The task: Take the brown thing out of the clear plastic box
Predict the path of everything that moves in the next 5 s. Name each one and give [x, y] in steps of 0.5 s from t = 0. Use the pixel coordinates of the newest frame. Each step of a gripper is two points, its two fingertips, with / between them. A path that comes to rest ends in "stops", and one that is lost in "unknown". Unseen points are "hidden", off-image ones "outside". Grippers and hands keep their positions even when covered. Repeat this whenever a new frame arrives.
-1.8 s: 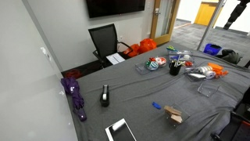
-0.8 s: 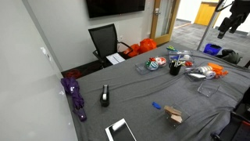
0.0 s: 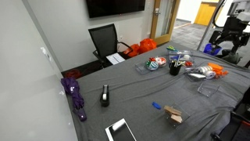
gripper: [231, 53]/[214, 52] [225, 62]/[206, 58] [224, 63]/[205, 59] [213, 75]/[194, 70] [200, 87]/[183, 81] [193, 97]/[177, 90] [189, 105]/[173, 97] [185, 110]/[170, 101] [182, 112]/[168, 103] [178, 112]/[170, 107] [179, 113]/[170, 107]

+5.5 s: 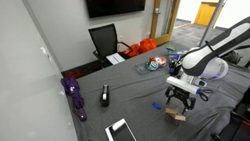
gripper: [183, 113]/[168, 104] [184, 113]/[169, 105] [186, 113]/[170, 106] [182, 111]/[167, 104] [182, 111]/[167, 105] [183, 112]/[167, 107] [184, 113]/[168, 107] [184, 114]/[167, 108] [183, 115]/[167, 109] [182, 117]/[172, 113] [183, 117]/[172, 113]

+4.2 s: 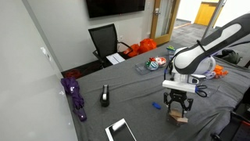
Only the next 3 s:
brown wooden block: [176, 114] [177, 114] [178, 112] [177, 106] [169, 97] [160, 92] [160, 93]
gripper: [182, 116]/[169, 112] [183, 117]/[172, 113] [183, 116]/[172, 113] [184, 110]/[172, 107] [175, 100]/[165, 96] [162, 94]/[155, 89] [160, 96]/[155, 91]

